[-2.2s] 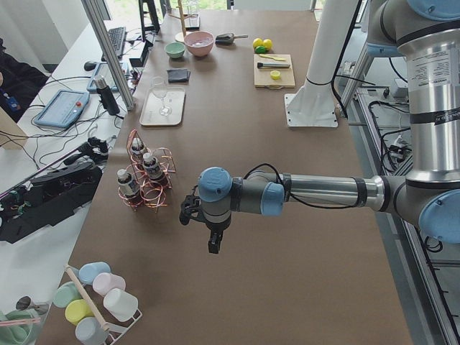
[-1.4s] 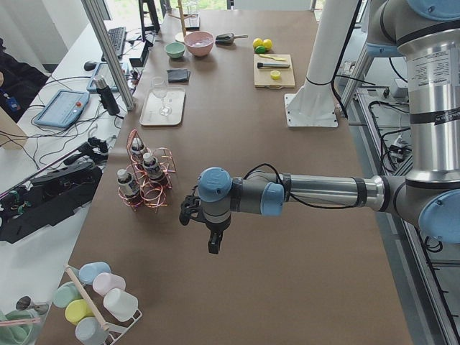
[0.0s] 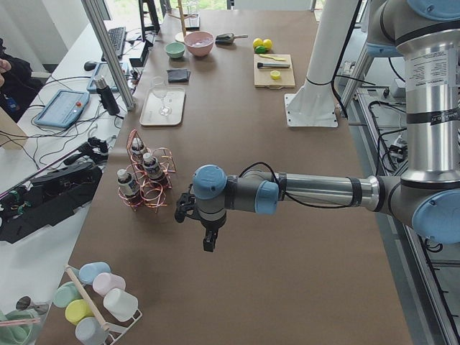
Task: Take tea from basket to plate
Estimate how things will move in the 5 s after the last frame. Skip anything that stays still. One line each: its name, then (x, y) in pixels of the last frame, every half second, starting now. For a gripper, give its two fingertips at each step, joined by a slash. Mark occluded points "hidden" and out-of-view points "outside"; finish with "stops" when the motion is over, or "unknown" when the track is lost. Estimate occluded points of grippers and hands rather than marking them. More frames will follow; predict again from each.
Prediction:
robot's left gripper: (212, 247)/(218, 223) (210, 246)/(217, 221) (209, 245)/(216, 221) (210, 247)/(216, 222) (210, 247)/(216, 222) (210, 247)/(216, 222) (210, 247)/(216, 222) (210, 247)/(217, 223) (209, 246)/(216, 222) (208, 245)/(215, 220) (196, 233)/(206, 209)

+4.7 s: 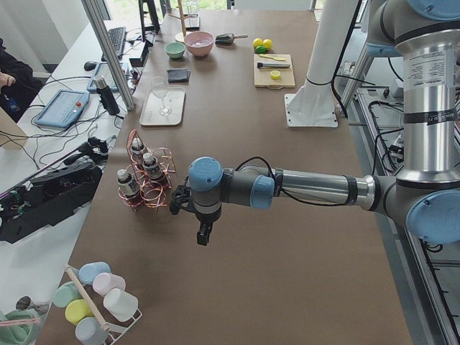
copper wire bottle basket: (147, 176) (147, 176) (147, 176) (147, 176) (147, 176) (147, 176) (147, 176) (147, 176) (146, 174) (148, 166) (161, 154)
tea bottle with white cap: (141, 155) (141, 155) (141, 155) (141, 155) (141, 155) (141, 155) (141, 155) (141, 155) (137, 155) (138, 147) (151, 136)
robot's left gripper: (205, 241)/(213, 217) (186, 220)/(197, 198) (159, 181)/(179, 166) (127, 153)/(153, 149) (117, 136)/(144, 137) (117, 135)/(143, 136) (116, 141)/(141, 141) (118, 142)/(140, 143) (126, 143)/(132, 144) (127, 133)/(133, 134) (139, 116)/(146, 117)

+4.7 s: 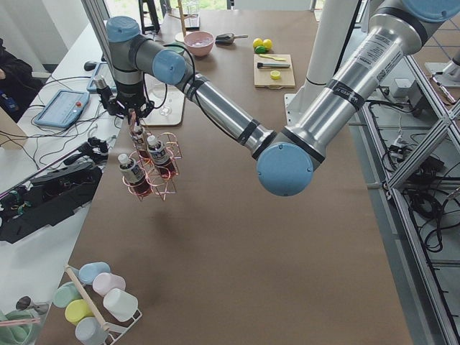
copper wire bottle basket: (149, 160) (170, 149) (191, 138) (210, 122) (227, 104) (235, 96) (239, 94) (242, 91) stops
tea bottle with white cap: (141, 142) (160, 132) (178, 121) (197, 107) (215, 90) (224, 83) (228, 81) (232, 79) stops
robot's left gripper: (131, 124)/(138, 125) (148, 110)/(154, 111) (174, 102)/(180, 103) (197, 87)/(202, 87) (217, 69)/(222, 69) (232, 60)/(237, 60) (236, 60)/(241, 60) (237, 61)/(242, 61) stops
robot's right gripper: (233, 9)/(233, 3) (231, 7)/(232, 1) (231, 8)/(231, 3) (227, 11)/(227, 6) (220, 17)/(222, 13) (214, 30)/(217, 26) (216, 37)/(218, 34) (221, 46)/(223, 43) (224, 54)/(230, 50) (223, 64)/(231, 58) (225, 68)/(233, 62)

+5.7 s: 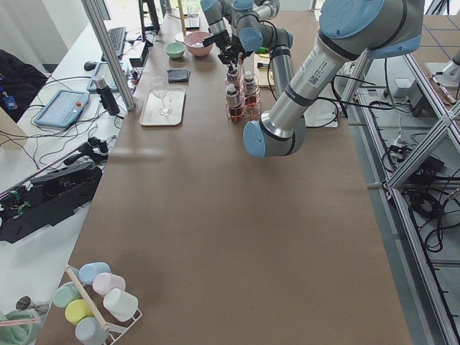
copper wire bottle basket: (243, 92) (243, 92) (243, 92) (243, 92) (242, 91) (240, 88) (236, 89) (227, 96) (215, 110) (205, 126) (191, 138)
tea bottle with white cap: (233, 80) (222, 70) (211, 61) (197, 57) (179, 65) (170, 72) (168, 78) (167, 83) stops
robot's left gripper: (237, 64)/(241, 63) (237, 63)/(241, 63) (237, 63)/(241, 63) (237, 63)/(241, 63) (237, 63)/(241, 63) (238, 59)/(242, 58) (234, 56)/(238, 56) (222, 63)/(227, 63) (209, 77)/(214, 77) (196, 92)/(201, 92) (182, 104)/(187, 105)
robot's right gripper: (232, 72)/(235, 69) (228, 64)/(231, 62) (212, 38)/(216, 37) (195, 39)/(199, 38) (177, 51)/(181, 49) (168, 58)/(171, 56) (165, 64)/(167, 62) (164, 67)/(166, 64) (164, 66)/(167, 59) (176, 55)/(178, 48) (202, 39)/(202, 32)

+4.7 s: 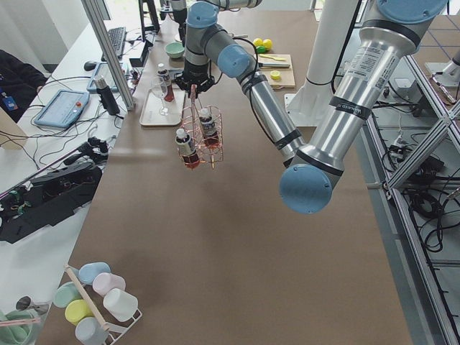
copper wire bottle basket: (200, 133) (185, 142) (169, 152) (154, 161) (143, 169) (143, 171) stops
robot's left gripper: (189, 97)/(195, 98) (174, 108)/(180, 109) (152, 121)/(158, 122) (133, 131)/(140, 132) (120, 140)/(127, 141) (117, 146)/(124, 147) (116, 147)/(123, 148) (111, 145)/(127, 147) (106, 142)/(132, 146) (109, 135)/(136, 137) (129, 136)/(150, 124)
robot's right gripper: (185, 48)/(186, 41) (215, 29)/(214, 22) (234, 19)/(234, 12) (240, 14)/(241, 8) stops

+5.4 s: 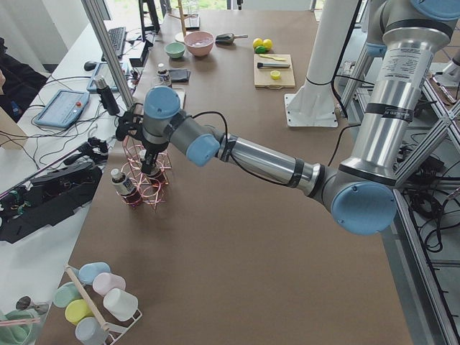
robot's left gripper: (147, 171)/(156, 148) (152, 234)/(157, 207) (174, 246)/(178, 219) (187, 221)/(193, 198) (204, 247)/(210, 220) (210, 266)/(215, 238) (212, 263)/(215, 235) (208, 259)/(212, 232) stops

